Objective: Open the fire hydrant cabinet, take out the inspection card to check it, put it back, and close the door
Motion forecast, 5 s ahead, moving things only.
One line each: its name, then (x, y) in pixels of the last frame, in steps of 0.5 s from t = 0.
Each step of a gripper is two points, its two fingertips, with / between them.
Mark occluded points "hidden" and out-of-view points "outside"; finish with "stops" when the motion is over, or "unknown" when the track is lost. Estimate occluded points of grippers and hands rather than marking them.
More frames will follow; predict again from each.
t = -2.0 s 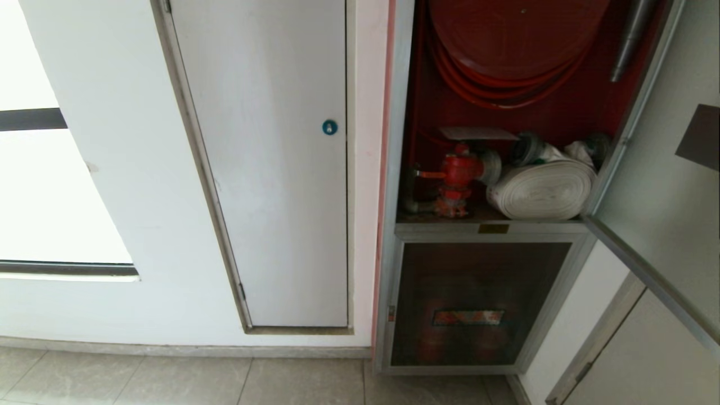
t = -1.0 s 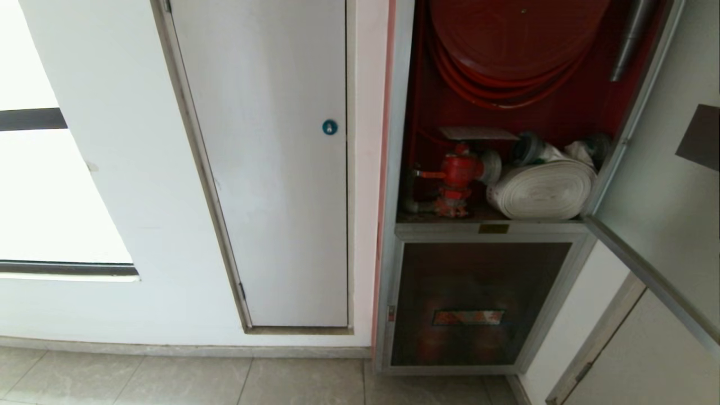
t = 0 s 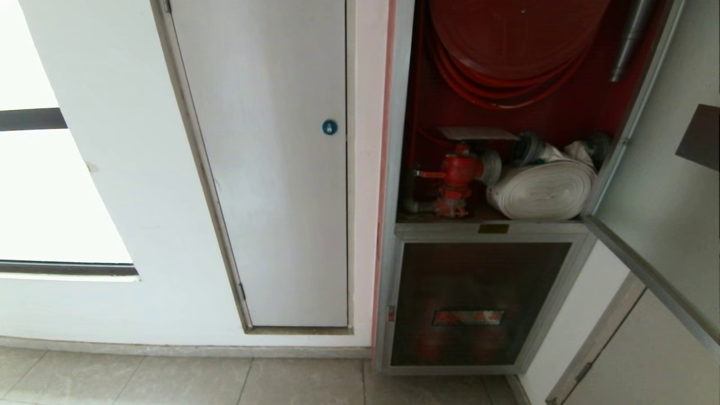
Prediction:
laminated inspection card: (477, 134) (483, 136) (498, 143) (520, 155) (549, 172) (589, 194) (608, 204) stops

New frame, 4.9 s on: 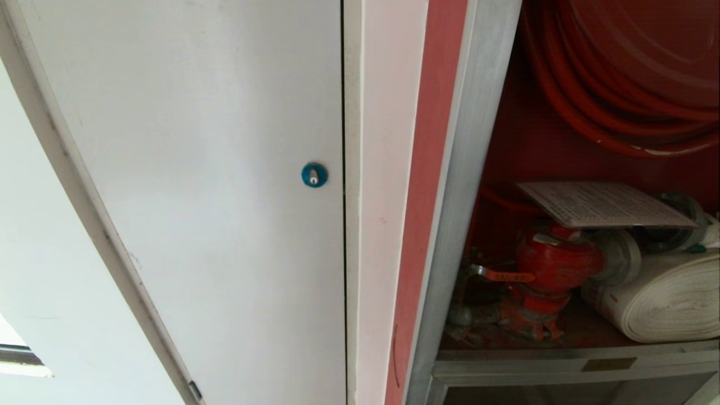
robot's right gripper: outside outside outside outside outside outside outside outside outside (714, 268)/outside (689, 272)/(713, 208)

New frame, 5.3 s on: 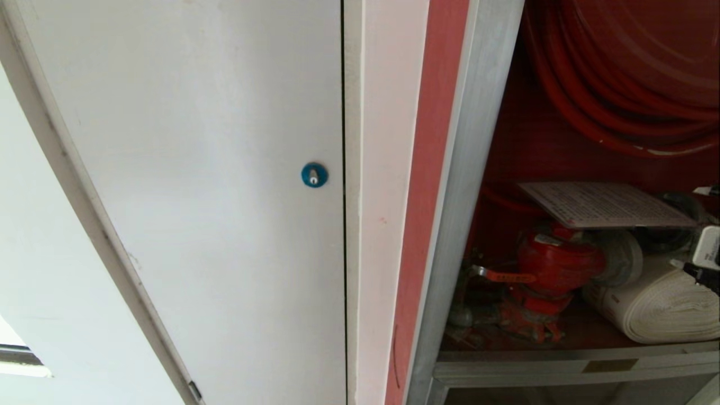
laminated inspection card: (608, 204) (608, 204) (608, 204) (610, 197) (614, 192) (620, 197) (629, 205) (648, 208) (673, 205) (690, 195) (714, 170)
robot's right gripper: (670, 259)/(696, 192) (648, 254)/(672, 187) (637, 242)/(656, 184) (643, 215)/(644, 212) (644, 216)/(645, 214) (654, 215)/(655, 213) (684, 208)/(685, 206) outside outside outside/(631, 133) outside

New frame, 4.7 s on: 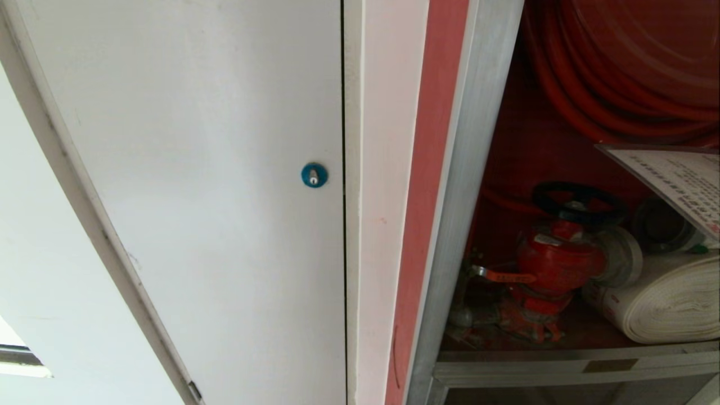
laminated inspection card: (698, 190) (717, 144) (713, 138) (718, 130) (718, 202) (718, 282) (697, 297) (651, 269) (593, 232) (509, 228) (424, 228)
robot's right gripper: outside outside outside outside outside outside outside (703, 396)/(700, 393) (623, 353)/(620, 350) (514, 329)/(513, 327) (436, 327)/(435, 325)

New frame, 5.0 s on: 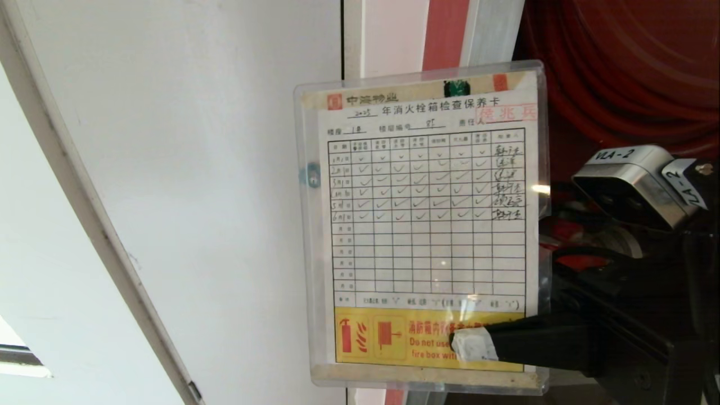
laminated inspection card: (424, 228) (418, 236) (411, 244) (406, 245) (401, 231) (395, 216) (365, 207) (339, 218) (361, 239) (413, 217) (521, 215)
robot's right gripper: (436, 327)/(435, 325) (425, 343)/(424, 340) (427, 355)/(426, 352) (439, 370)/(437, 366) (466, 394)/(463, 389) (449, 370)/(446, 365) (375, 341)/(374, 337) (362, 332)/(362, 329) (379, 344)/(379, 340) (410, 317)/(410, 314) (504, 319)/(503, 316)

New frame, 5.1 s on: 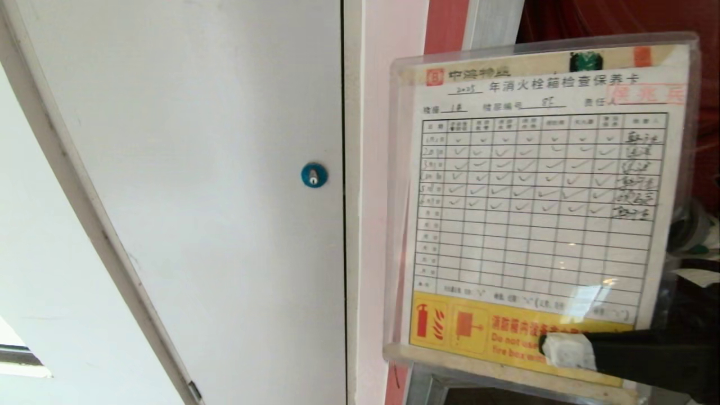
laminated inspection card: (537, 215) (618, 202) (675, 193) (691, 188) (698, 178) (701, 171) (697, 180) (693, 175) (681, 172) (661, 184) (640, 195)
robot's right gripper: (522, 327)/(520, 324) (647, 364)/(644, 360) (676, 312)/(673, 310) (700, 309)/(698, 306) (716, 292)/(714, 290) (718, 272)/(718, 271) outside outside outside outside (714, 196)/(715, 193)

